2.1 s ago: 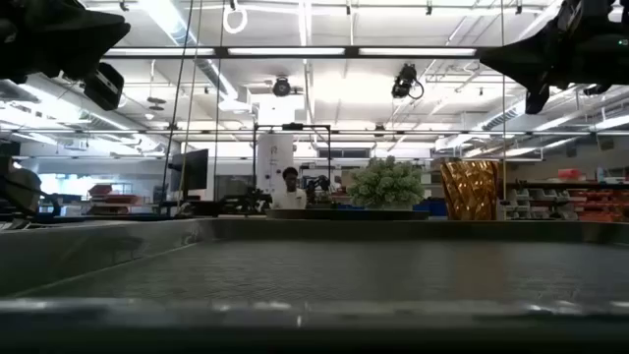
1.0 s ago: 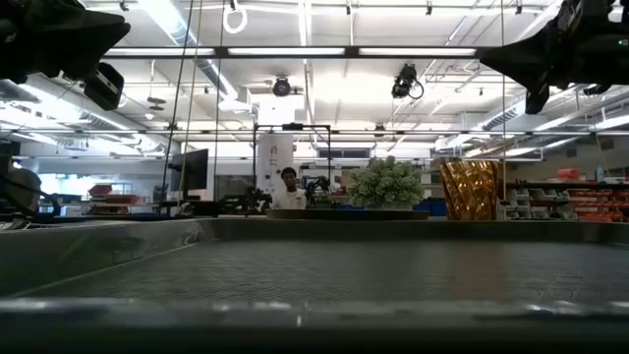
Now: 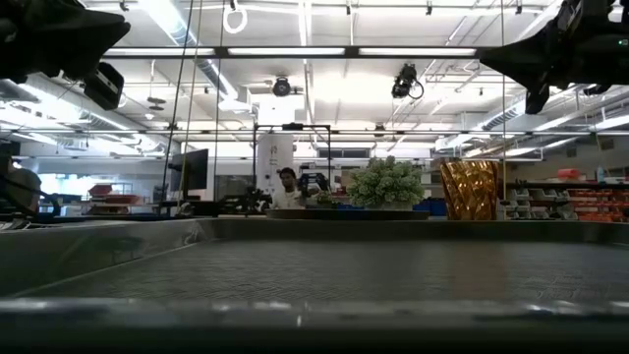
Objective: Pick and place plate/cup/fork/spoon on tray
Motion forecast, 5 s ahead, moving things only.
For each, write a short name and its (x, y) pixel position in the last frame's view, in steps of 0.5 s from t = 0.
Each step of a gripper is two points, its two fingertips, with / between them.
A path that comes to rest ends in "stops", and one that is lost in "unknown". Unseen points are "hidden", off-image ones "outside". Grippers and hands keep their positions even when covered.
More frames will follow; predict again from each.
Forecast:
robot's left gripper: (128, 29)/(123, 22) (135, 2)/outside (108, 7)/outside (96, 18)/(89, 11) (135, 42)/(130, 38) (153, 33)/(150, 31) (170, 52)/(169, 51) (180, 74)/(179, 72) (190, 75)/(189, 72) (218, 82)/(219, 80) (266, 89)/(267, 87)
robot's right gripper: (479, 58)/(479, 60) (479, 58)/(479, 60) (479, 58)/(479, 60) (479, 58)/(479, 60) (481, 50)/(481, 51) (485, 35)/(485, 37) (488, 12)/(487, 14) (460, 32)/(460, 34) (450, 55)/(449, 56) (448, 62)/(448, 63) (450, 91)/(450, 92)

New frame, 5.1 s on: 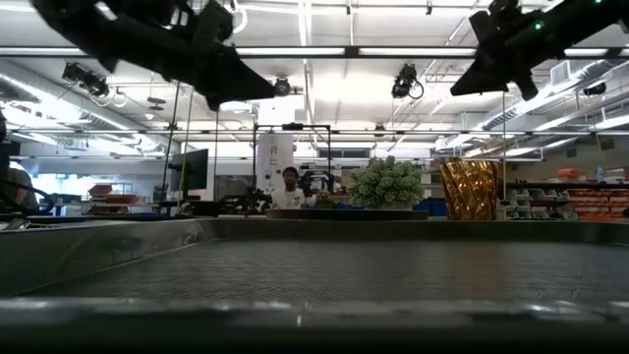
amber textured cup: (470, 194) (470, 194) (470, 194) (470, 194) (470, 194) (463, 193) (447, 193) (439, 192) stops
dark round plate: (347, 217) (347, 217) (347, 217) (347, 217) (347, 217) (347, 217) (345, 217) (336, 217) (330, 217) stops
robot's left gripper: (278, 94)/(279, 92) (336, 118)/(338, 114) (368, 136)/(373, 132) (403, 142)/(409, 141) (420, 154)/(424, 157) (425, 153)/(426, 157) (415, 164)/(414, 172) (416, 157)/(413, 168) (422, 152)/(418, 162) (423, 153)/(421, 159) (425, 151)/(423, 157)
robot's right gripper: (452, 93)/(452, 94) (472, 123)/(473, 123) (492, 144)/(493, 144) (500, 166)/(501, 166) (497, 172)/(498, 172) (486, 184)/(487, 184) (470, 189)/(471, 189) (464, 191)/(465, 191) (463, 180)/(463, 180) (469, 180)/(469, 180) (468, 179)/(468, 179)

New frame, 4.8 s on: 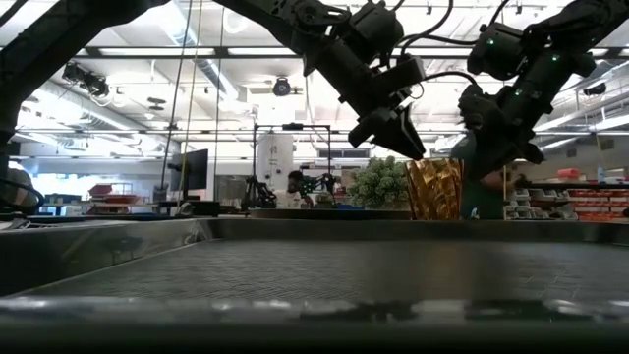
amber textured cup: (435, 192) (434, 192) (430, 192) (424, 185) (453, 142) (489, 149) (524, 171) (529, 177) (548, 178) (560, 181) (562, 182)
robot's left gripper: (425, 152)/(423, 157) (421, 153)/(418, 161) (419, 171)/(414, 179) (416, 177)/(416, 177) (440, 117)/(439, 117) (528, 102)/(529, 102) (519, 142)/(519, 142) (519, 151)/(518, 153) (536, 136)/(535, 141) (556, 114)/(557, 120) (559, 108)/(559, 115)
robot's right gripper: (468, 179)/(469, 180) (463, 176)/(463, 176) (461, 174)/(461, 175) (460, 172)/(460, 172) (472, 153)/(473, 154) (471, 151)/(471, 151) (466, 148)/(467, 149) stops

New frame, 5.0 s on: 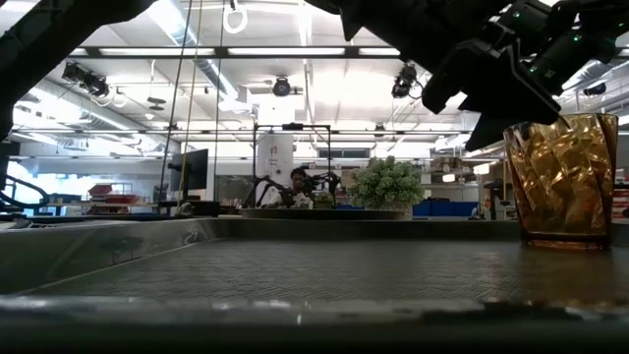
robot's left gripper: (559, 108)/(559, 115) (558, 99)/(558, 107) (495, 117)/(495, 122) (485, 194)/(487, 196) (532, 187)/(533, 187) (550, 196)/(550, 196) (568, 168)/(569, 169) (516, 126)/(516, 126) (450, 140)/(449, 140) (365, 106)/(365, 106) outside
robot's right gripper: (466, 148)/(467, 149) (466, 148)/(467, 149) (465, 147)/(465, 148) (464, 147)/(465, 147) (464, 147)/(465, 147) (464, 147)/(465, 147) (464, 147)/(465, 147) (442, 127)/(443, 128) (425, 137)/(425, 138) (420, 129)/(421, 129) (414, 118)/(414, 118)

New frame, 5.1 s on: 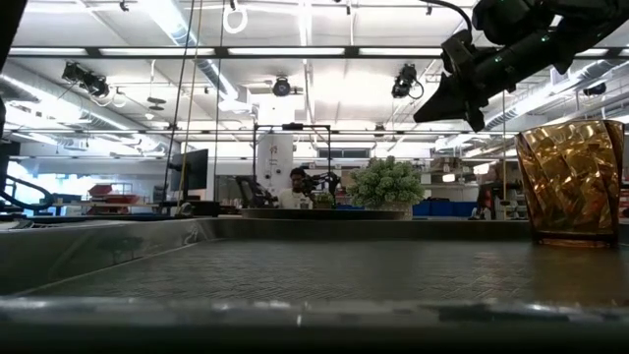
dark round plate: (323, 217) (323, 217) (323, 217) (323, 217) (323, 217) (321, 215) (315, 214) (308, 217) stops
robot's left gripper: (342, 1)/(342, 1) (305, 74)/(304, 74) (257, 60)/(257, 60) (213, 77)/(213, 77) (190, 88)/(189, 88) (176, 78)/(176, 77) (175, 80)/(175, 80) (174, 84)/(174, 83) (174, 83)/(174, 82) stops
robot's right gripper: (414, 118)/(414, 118) (411, 120)/(411, 120) (404, 132)/(405, 133) (392, 142)/(393, 143) (407, 184)/(415, 186) (404, 195)/(417, 199) (392, 216)/(405, 220) (384, 200)/(394, 204) (394, 200)/(383, 193) (374, 187)/(381, 188) (381, 196)/(394, 200)

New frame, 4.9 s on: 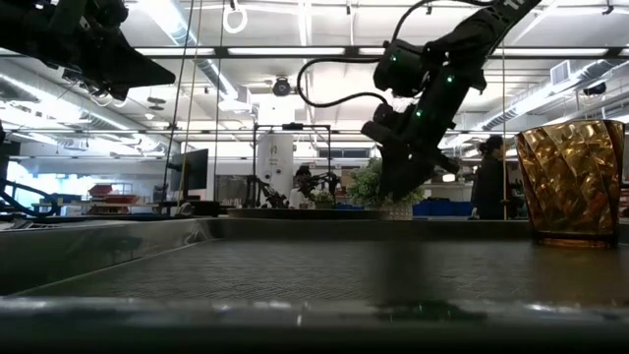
dark round plate: (308, 217) (308, 217) (308, 217) (308, 217) (305, 217) (304, 203) (302, 186) (303, 162) (317, 121) (303, 183) (370, 183)
robot's right gripper: (381, 195)/(394, 199) (384, 205)/(397, 210) (375, 200)/(388, 207) (372, 214)/(391, 223) (373, 214)/(380, 218) (375, 214)/(376, 215) (362, 190)/(363, 191) (362, 168)/(362, 169) (357, 137)/(358, 137) (344, 156)/(345, 156) (350, 150)/(350, 150)

